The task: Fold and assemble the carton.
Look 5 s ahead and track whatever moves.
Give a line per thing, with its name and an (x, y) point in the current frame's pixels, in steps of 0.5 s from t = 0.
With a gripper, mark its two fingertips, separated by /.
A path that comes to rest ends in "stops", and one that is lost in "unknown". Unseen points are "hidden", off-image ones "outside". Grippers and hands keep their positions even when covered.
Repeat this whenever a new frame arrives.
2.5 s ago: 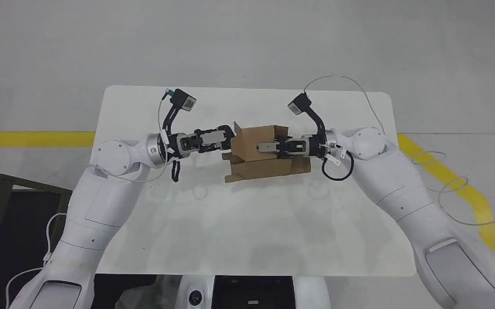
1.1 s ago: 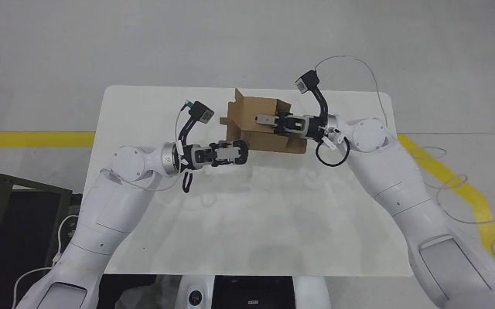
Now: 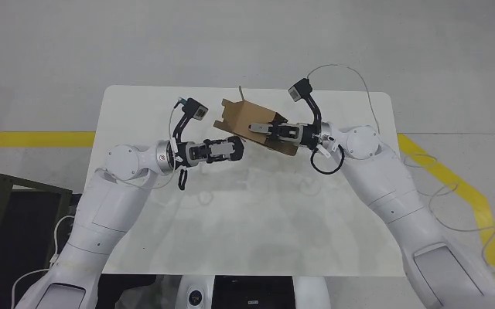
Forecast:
brown cardboard carton: (255, 125) (261, 130) (268, 134) (268, 133) (266, 135) (262, 138) (256, 141) (253, 144) (261, 133) (266, 120) (268, 112)
robot's left gripper: (243, 148)/(233, 147) (229, 135)/(217, 133) (207, 129)/(203, 128) (215, 136)/(218, 138) (223, 138)/(226, 141) (228, 138)/(231, 142) (229, 138)/(231, 141) (229, 137)/(230, 139) (227, 135)/(228, 137) (226, 141)/(228, 144) (231, 142)/(233, 145)
robot's right gripper: (248, 127)/(248, 127) (258, 128)/(258, 128) (264, 134)/(264, 134) (264, 137)/(264, 137) (264, 135)/(263, 135) (255, 141)/(254, 141) (248, 146)/(248, 146) (245, 151)/(245, 151) (251, 142)/(251, 142) (274, 108)/(274, 109) (259, 113)/(259, 113)

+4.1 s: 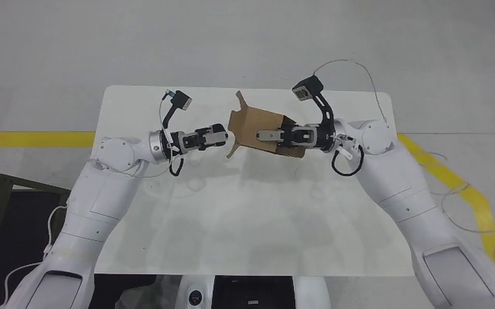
brown cardboard carton: (263, 130) (267, 118) (266, 114) (260, 123) (253, 131) (250, 135) (250, 147) (247, 164) (247, 166) (256, 148) (254, 157)
robot's left gripper: (226, 134)/(226, 136) (229, 143)/(230, 147) (229, 139)/(231, 141) (223, 132)/(224, 132) (228, 136)/(230, 139) (229, 135)/(231, 141) (217, 127)/(220, 132) (207, 123)/(211, 126) (215, 129)/(219, 133) (217, 134)/(219, 140) (209, 122)/(211, 126)
robot's right gripper: (256, 136)/(256, 136) (274, 105)/(274, 105) (257, 115)/(257, 115) (255, 126)/(255, 126) (244, 138)/(244, 138) (243, 140)/(243, 140) (244, 146)/(244, 146) (240, 179)/(240, 179) (242, 172)/(241, 172) (249, 153)/(249, 153) (247, 163)/(247, 163)

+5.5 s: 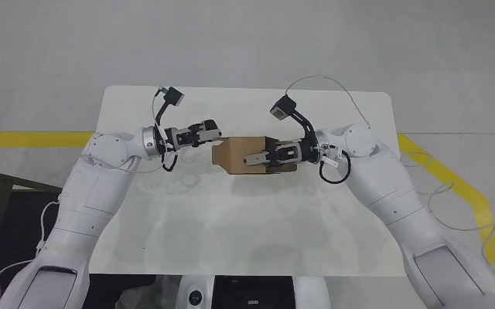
brown cardboard carton: (251, 155) (250, 155) (250, 155) (250, 155) (260, 151) (263, 152) (261, 152) (260, 153) (258, 154) stops
robot's left gripper: (217, 129)/(220, 134) (223, 135)/(226, 141) (227, 135)/(230, 141) (228, 135)/(231, 142) (218, 129)/(221, 135) (221, 126)/(226, 141) (213, 123)/(227, 147) (208, 126)/(225, 151) (210, 127)/(226, 149) (215, 128)/(230, 151) (221, 128)/(234, 153)
robot's right gripper: (244, 161)/(244, 161) (245, 158)/(245, 158) (242, 162)/(242, 162) (241, 162)/(241, 162) (251, 154)/(251, 154) (252, 158)/(252, 158) (252, 159)/(252, 159) (250, 159)/(250, 159) (244, 161)/(244, 160) (240, 160)/(240, 160) (239, 162)/(239, 162)

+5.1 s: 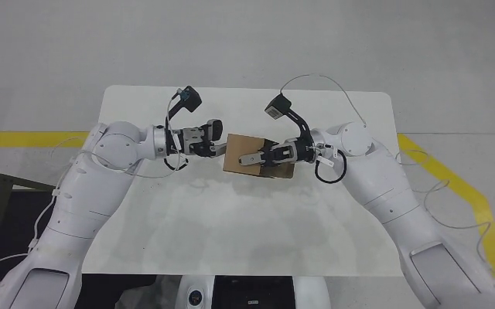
brown cardboard carton: (254, 156) (258, 152) (257, 154) (257, 154) (257, 154) (258, 154) (260, 164) (262, 173) (265, 173) (271, 169) (274, 169)
robot's left gripper: (222, 128)/(235, 153) (222, 131)/(233, 152) (222, 131)/(229, 147) (227, 134)/(233, 150) (230, 134)/(236, 150) (222, 129)/(230, 146) (207, 118)/(216, 147) (207, 121)/(215, 167) (214, 136)/(222, 189) (225, 151)/(228, 204) (232, 149)/(234, 199)
robot's right gripper: (239, 162)/(239, 162) (244, 156)/(244, 156) (246, 159)/(245, 159) (244, 160)/(244, 160) (243, 160)/(243, 160) (246, 160)/(246, 160) (248, 175)/(248, 175) (245, 178)/(246, 179) (249, 169)/(252, 172) (262, 162)/(264, 165) (273, 166)/(275, 169)

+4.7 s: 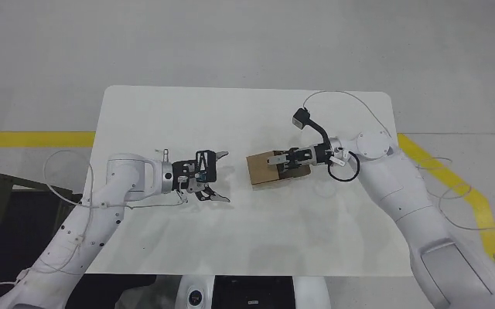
robot's left gripper: (227, 151)/(229, 203) (232, 146)/(235, 195) (235, 147)/(239, 196) (248, 157)/(251, 207) (250, 152)/(256, 198) (252, 144)/(256, 190) (257, 145)/(258, 191) (260, 146)/(260, 192) (261, 149)/(259, 195) (260, 150)/(258, 196) (258, 152)/(255, 198)
robot's right gripper: (268, 161)/(270, 164) (268, 168)/(270, 172) (267, 169)/(272, 173) (281, 167)/(287, 170) (291, 179)/(295, 179) (288, 181)/(292, 184) (286, 188)/(291, 196) (286, 179)/(287, 190) (280, 172)/(279, 182) (280, 165)/(276, 174) (276, 169)/(268, 178)

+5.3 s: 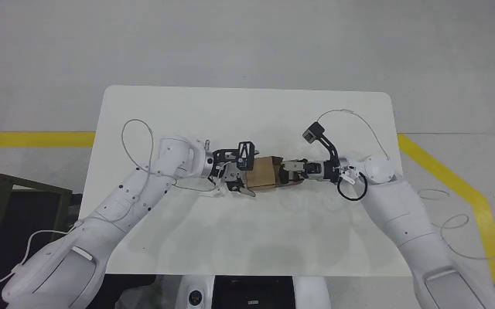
robot's right gripper: (285, 166)/(276, 174) (291, 154)/(286, 161) (280, 155)/(274, 162) (279, 168)/(272, 175) (291, 166)/(279, 173) (292, 163)/(284, 168) (282, 163)/(277, 167) (278, 171)/(270, 176) (275, 168)/(267, 177) (269, 167)/(262, 178) (270, 163)/(264, 174)

